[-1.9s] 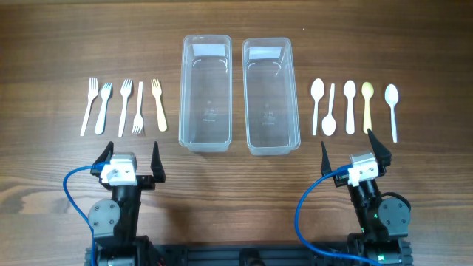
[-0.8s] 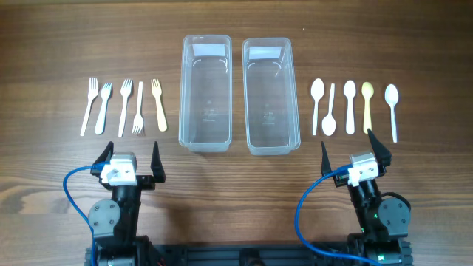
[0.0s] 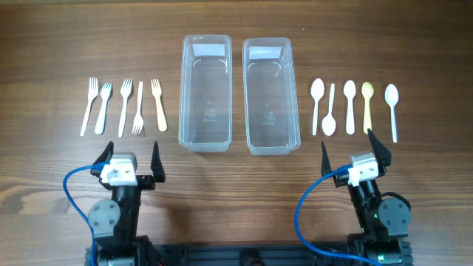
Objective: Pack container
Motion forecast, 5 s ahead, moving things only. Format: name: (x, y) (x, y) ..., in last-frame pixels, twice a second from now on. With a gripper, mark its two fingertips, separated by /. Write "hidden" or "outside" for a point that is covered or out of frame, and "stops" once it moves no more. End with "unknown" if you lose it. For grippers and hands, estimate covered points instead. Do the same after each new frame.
white plastic spoon: (330, 110) (330, 110) (330, 110) (330, 110) (330, 110) (329, 110) (329, 110) (328, 111) (311, 84) (291, 67) (282, 91)
robot's right gripper: (325, 142)/(367, 130) (349, 114)/(397, 109) (335, 41)/(377, 35) (325, 79)/(344, 80) (323, 94)/(337, 95) (331, 103)/(346, 104) (330, 103)/(345, 104) (330, 109)/(332, 109) (339, 60)/(339, 60) (276, 78)/(276, 78) (283, 67)/(304, 65)

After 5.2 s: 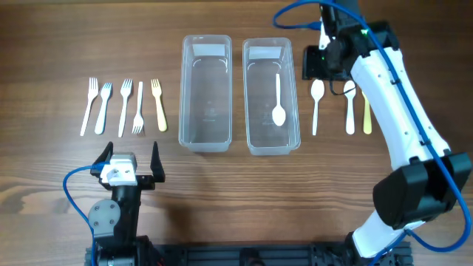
white plastic spoon: (316, 106) (316, 106) (316, 106) (322, 63) (317, 39) (263, 83) (262, 94) stops
wide-handled white plastic spoon: (350, 107) (350, 107) (350, 107) (350, 107) (350, 107) (350, 107) (350, 107) (350, 107) (350, 107) (351, 104) (346, 87)
robot's right gripper: (306, 71)/(328, 71) (311, 99)/(329, 101) (311, 104)/(327, 105) (319, 103)/(320, 103) (314, 29)/(315, 29) (259, 66)/(268, 64) (333, 40)/(358, 41) (347, 88)/(365, 88) (344, 109)/(359, 110) (346, 105)/(355, 106) (361, 64)/(363, 65)

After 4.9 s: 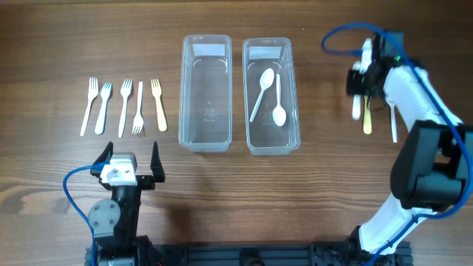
white plastic spoon: (279, 100) (279, 100) (280, 100) (282, 99) (282, 99) (282, 99) (282, 99) (278, 101) (269, 107) (262, 112) (262, 112)
wide-handled white plastic spoon: (358, 90) (297, 76) (273, 93) (273, 109) stops
yellow plastic spoon: (367, 107) hidden hidden (367, 107) (367, 107) (367, 107) (373, 82) (347, 59) (310, 87) (280, 110) (280, 110)
robot's right gripper: (355, 89)/(357, 89) (287, 47)/(289, 46) (265, 81)/(283, 77) (365, 61)/(388, 63) (362, 110)/(380, 112) (360, 104)/(373, 106) (369, 97)/(370, 98) (313, 49)/(314, 49) (267, 78)/(291, 73) (352, 50)/(385, 51) (402, 97)/(424, 101)

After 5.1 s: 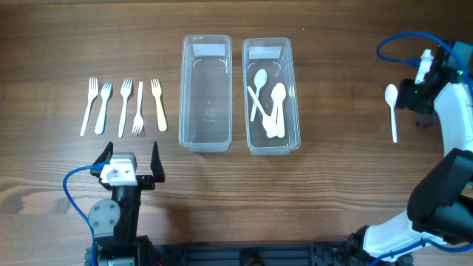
white plastic spoon: (392, 112) (392, 111) (380, 102) (315, 53) (259, 93) (252, 98) stops
robot's left gripper: (112, 143)/(154, 143) (112, 143)/(154, 143) (112, 143)/(154, 143) (112, 143)/(154, 143) (112, 143)/(154, 143) (112, 143)/(154, 143) (112, 143)/(154, 143) (112, 143)/(154, 143) (116, 141)/(157, 142) (74, 98)/(121, 86) (105, 86)/(142, 77)
robot's right gripper: (400, 100)/(421, 103) (379, 113)/(397, 113) (391, 99)/(391, 99) (302, 51)/(303, 50) (254, 78)/(271, 74) (338, 24)/(377, 25) stops

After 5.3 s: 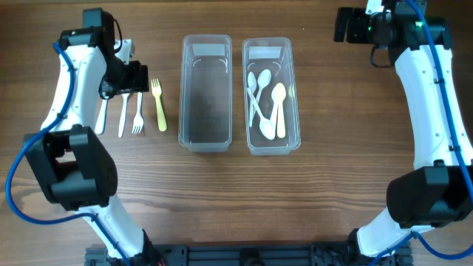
white plastic fork: (139, 109) (139, 109) (139, 109) (139, 109) (139, 109) (139, 109) (137, 91) (169, 63) (213, 91) (220, 98) (220, 98)
robot's left gripper: (121, 91)/(148, 89) (134, 109)/(155, 108) (135, 112)/(156, 112) (134, 112)/(143, 112) (134, 109)/(141, 109) (134, 111)/(143, 110) (138, 108)/(138, 108) (171, 62)/(171, 62) (198, 86)/(215, 84) (142, 63)/(155, 58) (147, 86)/(161, 83)

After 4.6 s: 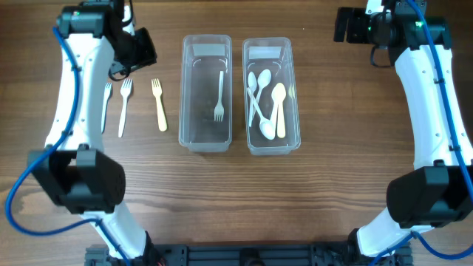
yellow plastic fork: (159, 105) (159, 105) (159, 106) (162, 106) (185, 98) (204, 93) (210, 100) (217, 107) stops
robot's left gripper: (140, 65)/(153, 60) (149, 89)/(161, 86) (157, 103)/(163, 102) (156, 94)/(157, 94) (184, 55)/(185, 55) (195, 81)/(208, 81) (139, 77)/(147, 77) (103, 84)/(111, 83) (121, 96)/(128, 96) (125, 100)/(136, 100) (117, 103)/(127, 102)

